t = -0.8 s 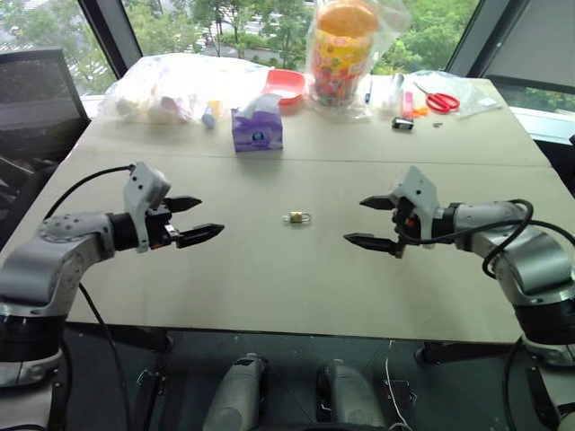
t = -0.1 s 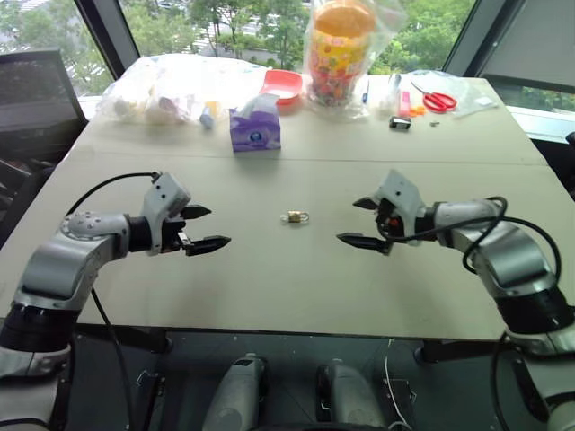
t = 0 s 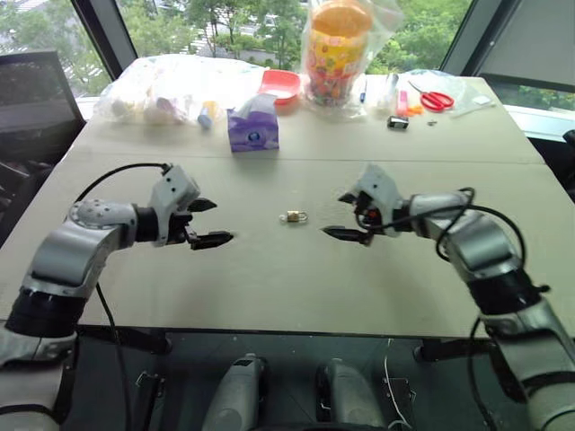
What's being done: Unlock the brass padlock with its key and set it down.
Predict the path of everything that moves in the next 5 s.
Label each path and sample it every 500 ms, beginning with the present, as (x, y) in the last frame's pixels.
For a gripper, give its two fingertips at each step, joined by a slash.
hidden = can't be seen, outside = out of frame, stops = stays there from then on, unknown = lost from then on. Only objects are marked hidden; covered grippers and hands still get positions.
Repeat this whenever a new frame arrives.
brass padlock: (296, 216) (291, 216) (289, 218) (286, 177) (287, 170) (289, 174) (291, 177) stops
small silver key: (283, 217) (279, 218) (276, 219) (272, 176) (273, 169) (274, 173) (276, 176) (275, 175) (275, 174) hidden hidden
left gripper: (234, 235)/(217, 206) (229, 246)/(211, 217) (229, 247)/(210, 218) (264, 193)/(245, 176) (275, 178)/(261, 168) (277, 177)/(269, 170) (279, 176)/(277, 172) (280, 175)/(276, 169) (281, 173)/(275, 165) (286, 179)/(282, 172) (289, 180)/(286, 176)
right gripper: (321, 229)/(337, 199) (295, 230)/(304, 202) (282, 225)/(288, 209) (277, 183)/(279, 170) (278, 176)/(279, 163) (279, 179)/(281, 167) (281, 182)/(284, 170) (280, 183)/(283, 170) (279, 184)/(282, 170) (278, 184)/(282, 168) (299, 177)/(317, 149)

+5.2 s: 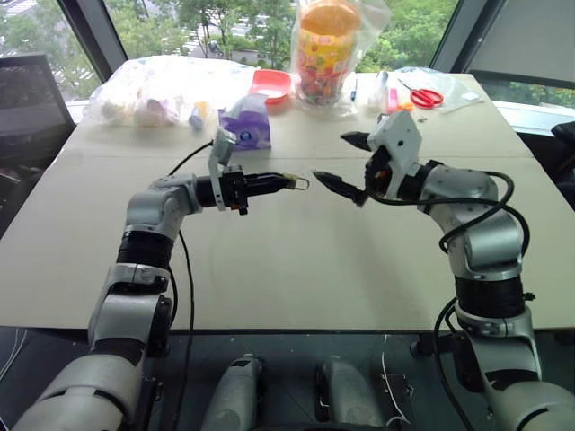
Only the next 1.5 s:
brass padlock: (295, 181) (301, 190) (306, 200) (311, 211)
left gripper: (292, 182)/(288, 178) (298, 189)/(294, 185) (304, 198)/(300, 194) (310, 207)/(306, 204)
right gripper: (313, 173)/(341, 136) (320, 189)/(347, 154) (335, 209)/(359, 173) (350, 228)/(371, 193)

